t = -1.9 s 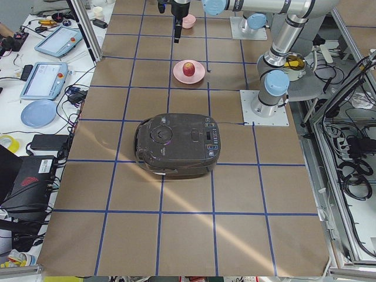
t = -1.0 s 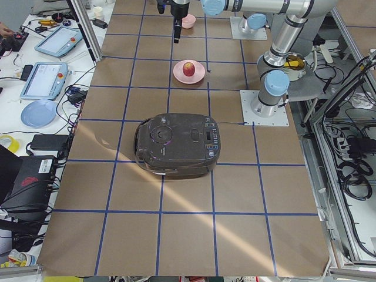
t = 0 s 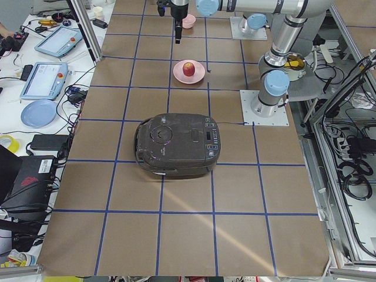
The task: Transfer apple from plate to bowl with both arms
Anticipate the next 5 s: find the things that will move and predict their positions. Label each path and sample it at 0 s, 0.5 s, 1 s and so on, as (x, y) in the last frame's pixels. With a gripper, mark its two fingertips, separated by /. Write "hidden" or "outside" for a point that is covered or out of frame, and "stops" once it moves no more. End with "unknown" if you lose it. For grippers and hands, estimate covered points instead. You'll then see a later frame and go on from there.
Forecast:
red apple: (189, 69) (189, 69) (189, 69) (189, 69) (189, 69) (189, 69) (185, 62) (181, 55) (179, 51) stops
small pink bowl: (187, 22) hidden hidden hidden (187, 22) (187, 22) hidden hidden hidden hidden (185, 38)
left gripper: (177, 43)/(178, 38) (181, 50)/(181, 44) (183, 57)/(183, 51) (186, 64)/(186, 58) (187, 71)/(187, 65) (188, 73)/(188, 67) (184, 66)/(184, 60) (180, 59)/(180, 53) (178, 55)/(179, 49) stops
right gripper: outside outside outside outside outside (186, 19)/(186, 15) (186, 19)/(186, 16) (186, 19)/(186, 17) (186, 21)/(186, 19) (185, 27)/(185, 26) (184, 34)/(184, 32)

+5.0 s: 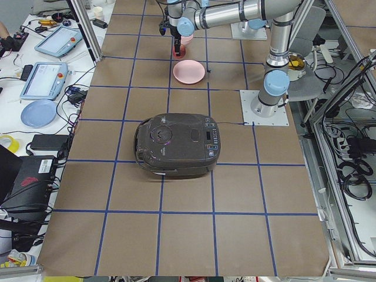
red apple: (179, 51) (179, 51) (181, 47) (182, 40) (183, 37) (184, 38) (186, 40) (185, 42) stops
left gripper: (178, 56)/(179, 49) (178, 55)/(179, 49) (181, 51)/(181, 45) (182, 45)/(183, 39) (183, 41)/(184, 35) (185, 43)/(186, 37) (187, 44)/(187, 38) (187, 45)/(187, 39) (186, 44)/(186, 38) (187, 37)/(187, 32) (191, 27)/(191, 22)

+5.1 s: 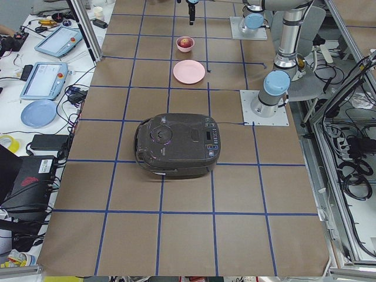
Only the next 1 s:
left gripper: (192, 25)/(192, 20) (185, 29)/(185, 24) (179, 32)/(179, 27)

